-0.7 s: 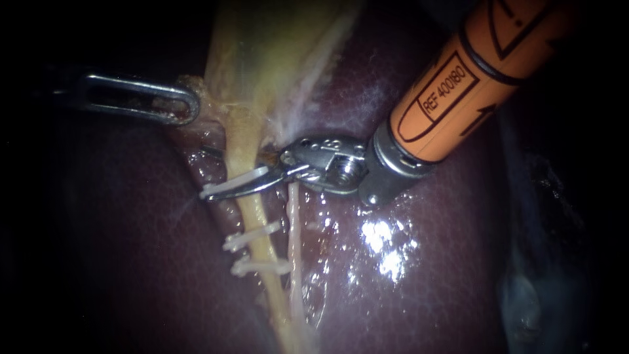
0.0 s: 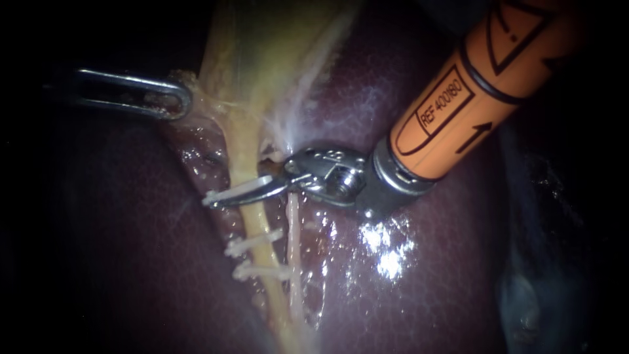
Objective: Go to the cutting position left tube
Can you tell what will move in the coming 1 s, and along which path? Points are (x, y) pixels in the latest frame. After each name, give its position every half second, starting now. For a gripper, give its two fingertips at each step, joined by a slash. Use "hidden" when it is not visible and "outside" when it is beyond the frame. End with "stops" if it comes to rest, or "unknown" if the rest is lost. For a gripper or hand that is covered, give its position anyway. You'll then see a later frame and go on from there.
right gripper: (208, 205)/(208, 164) (211, 254)/(198, 218) (201, 255)/(181, 220)

